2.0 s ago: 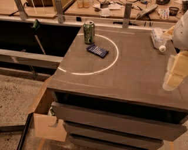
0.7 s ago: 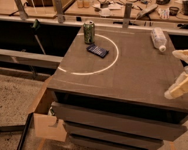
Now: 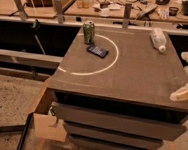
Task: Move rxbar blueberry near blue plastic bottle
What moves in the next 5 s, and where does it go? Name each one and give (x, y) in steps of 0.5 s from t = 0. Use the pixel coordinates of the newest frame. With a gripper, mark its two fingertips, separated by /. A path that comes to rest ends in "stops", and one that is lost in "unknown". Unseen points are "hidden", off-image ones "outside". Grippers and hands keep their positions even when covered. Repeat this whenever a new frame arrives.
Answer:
robot gripper: (171, 97)/(182, 55) (166, 96)/(176, 55) (143, 92)/(158, 54) (116, 87)/(139, 54) (101, 79)/(129, 53) (95, 71)/(125, 49) (92, 68)/(123, 47) (92, 67)/(122, 47) (92, 63)/(121, 44) (93, 60)/(120, 42) (94, 60)/(117, 42)

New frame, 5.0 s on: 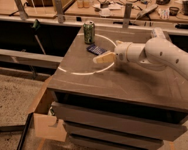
dark blue rxbar snack bar: (98, 51) (98, 51) (97, 51) (97, 50) (102, 48) (116, 48) (132, 48) (142, 50) (148, 58) (148, 59) (146, 60)
robot gripper: (94, 60)/(117, 42) (92, 60)/(110, 45) (92, 56)/(104, 47) (95, 53)/(103, 47) (102, 50)/(108, 44) (115, 48)/(123, 43) (131, 47)/(140, 44) (142, 47)/(150, 44) (154, 47)/(157, 46) (158, 49)/(161, 49) (158, 50)/(161, 49)

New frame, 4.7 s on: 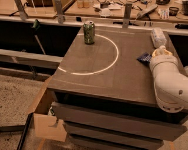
dark blue rxbar snack bar: (148, 59) (146, 61) (145, 62) hidden hidden (145, 62) (145, 62) (145, 62) (145, 62) (144, 62) (143, 62)
robot gripper: (158, 50)/(161, 50) (157, 50)/(161, 49) (146, 52)/(173, 48) (132, 53)/(184, 46) (131, 54)/(181, 46) (132, 57)/(177, 47) (133, 62)/(172, 49) (133, 67)/(165, 54) (137, 66)/(159, 57) (140, 64)/(153, 59) (143, 62)/(149, 59)

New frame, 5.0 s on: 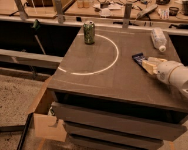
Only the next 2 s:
dark blue rxbar snack bar: (143, 62) (138, 63) (137, 63) stops
robot gripper: (143, 62)/(149, 59) (138, 59)/(141, 57) (139, 56)/(141, 55) (143, 53)/(146, 52) (148, 49)/(151, 48)

